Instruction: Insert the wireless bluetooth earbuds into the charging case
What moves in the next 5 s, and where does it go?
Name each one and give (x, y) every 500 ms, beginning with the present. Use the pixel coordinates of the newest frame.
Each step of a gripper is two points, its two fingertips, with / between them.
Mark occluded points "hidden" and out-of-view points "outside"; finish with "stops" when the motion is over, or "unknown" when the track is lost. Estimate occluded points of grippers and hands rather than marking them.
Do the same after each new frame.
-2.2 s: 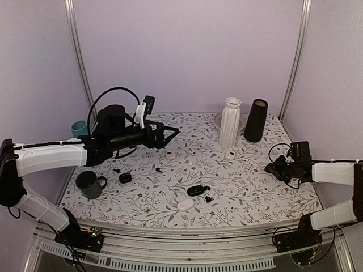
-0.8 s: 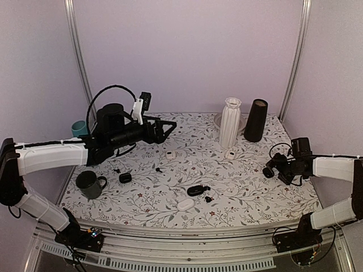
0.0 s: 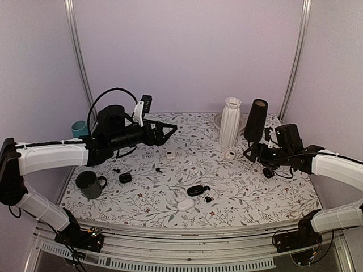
black oval charging case: (196, 190) (196, 190) (196, 190) (196, 190) (196, 190) (196, 189) (196, 179) (200, 159) (205, 160) stops
robot's left gripper: (162, 124)/(176, 128) (170, 164)/(184, 168) (181, 181)/(192, 188) (190, 184)/(198, 192) (191, 189)/(198, 197) (193, 188)/(199, 196) (191, 182)/(196, 188) (197, 155)/(202, 163) (203, 158)/(207, 168) (202, 156)/(207, 166) (199, 152)/(209, 174)
robot's right gripper: (244, 153)/(258, 160) (230, 164)/(244, 167) (228, 162)/(241, 165) (229, 158)/(243, 160) (231, 147)/(243, 150) (228, 148)/(240, 150) (224, 151)/(234, 154) (214, 155)/(221, 157) (205, 155)/(210, 156) (207, 158)/(210, 158) (207, 157)/(209, 157)

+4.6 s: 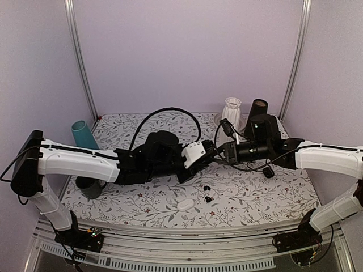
black oval charging case: (204, 160) (204, 160) (204, 156) (204, 146) (201, 131) (201, 123) (201, 121) (200, 122) (200, 122) (201, 127) (203, 134)
robot's left gripper: (202, 156)/(207, 166) (196, 153)/(206, 175) (186, 148)/(189, 159) (190, 145)/(191, 151) (191, 128)/(192, 133) (195, 128)/(195, 131) (195, 125)/(194, 127) (196, 123)/(196, 124) (198, 125)/(197, 128) (200, 127)/(199, 129) (200, 137)/(200, 141)
robot's right gripper: (207, 158)/(209, 158) (208, 157)/(210, 157) (210, 156)/(211, 155) (211, 144)/(211, 143) (208, 130)/(208, 129) (208, 123)/(209, 122) (207, 123)/(208, 122) (206, 124)/(207, 123) (206, 124)/(207, 123) (205, 125)/(207, 124) (209, 127)/(213, 125)

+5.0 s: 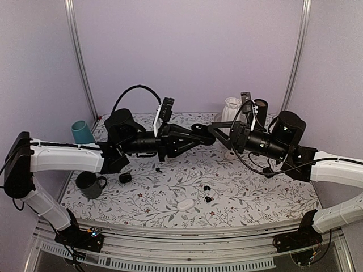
black oval charging case: (203, 134) (202, 137) (194, 132) (185, 127) (181, 126) (178, 125) (178, 125) (178, 125) stops
robot's left gripper: (200, 137)/(200, 141) (198, 139)/(198, 143) (190, 134)/(191, 138) (181, 130)/(182, 134) (175, 125)/(177, 129) (174, 126)/(176, 130) stops
robot's right gripper: (209, 127)/(213, 125) (209, 127)/(214, 124) (213, 130)/(219, 127) (210, 148)/(220, 145) (207, 173)/(215, 172) (211, 192)/(217, 191) (207, 197)/(212, 195) (206, 197)/(211, 196) (205, 198)/(210, 196) (204, 199)/(207, 198) (205, 197)/(205, 197)

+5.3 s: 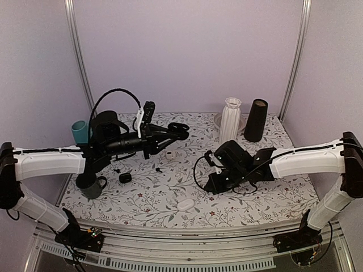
black oval charging case: (179, 131) (186, 138) (189, 152) (191, 158) (194, 161) (196, 162) (196, 162) (196, 161) (196, 158) (195, 154) (193, 151)
black earbud: (207, 189) (212, 164) (204, 149) (193, 154) hidden hidden hidden hidden hidden hidden hidden
robot's left gripper: (175, 133)/(176, 137) (181, 140)/(181, 144) (184, 152)/(183, 156) (188, 160)/(186, 163) (191, 161)/(189, 164) (192, 162)/(189, 166) (191, 164)/(189, 167) (192, 161)/(191, 165) (193, 157)/(191, 161) (192, 153)/(191, 157) (190, 151)/(190, 156)
robot's right gripper: (207, 187)/(208, 187) (212, 162)/(213, 162) (204, 148)/(205, 147) (193, 149)/(193, 149) (190, 154)/(190, 153) (191, 156)/(191, 155) (189, 157)/(190, 157) (189, 157)/(190, 155) (189, 151)/(192, 148) (194, 141)/(197, 138) (196, 148)/(203, 140)

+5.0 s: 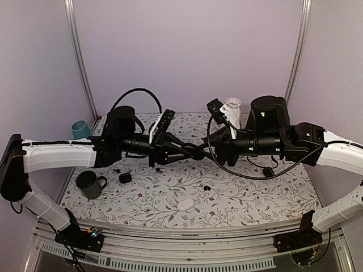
black oval charging case: (193, 151) (192, 148) (191, 148) (191, 147) (191, 144) (191, 136) (191, 136) (191, 136) (191, 139) stops
robot's left gripper: (191, 151)/(190, 155) (190, 148)/(189, 153) (190, 147)/(188, 152) (190, 147)/(188, 151) (191, 143)/(189, 149) (189, 137)/(187, 144) (189, 135)/(187, 140) (189, 136)/(188, 140) (188, 138)/(187, 141) (187, 142)/(186, 146) (185, 141)/(184, 144)
robot's right gripper: (197, 149)/(204, 141) (199, 152)/(202, 148) (198, 152)/(199, 149) (193, 154)/(195, 150) (193, 151)/(195, 147) (193, 143)/(195, 140) (194, 143)/(195, 139) (194, 143)/(195, 139) (194, 143)/(197, 137) (196, 138)/(201, 132) (197, 137)/(201, 132)

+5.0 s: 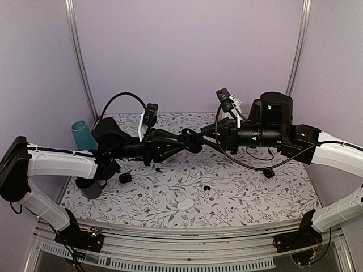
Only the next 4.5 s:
black oval charging case: (191, 141) (186, 133) (178, 127) (176, 127) (176, 130) stops
robot's left gripper: (185, 141)/(184, 145) (179, 134)/(179, 137) (171, 128)/(171, 131) (171, 129)/(171, 132) (169, 132)/(170, 134) stops
robot's right gripper: (197, 137)/(201, 132) (197, 135)/(203, 129) (208, 148)/(214, 146) (209, 174)/(214, 173) (207, 183)/(211, 182) (205, 184)/(210, 183) (204, 186)/(208, 185) (204, 189)/(208, 188) (206, 189)/(207, 188) (208, 188)/(209, 188)

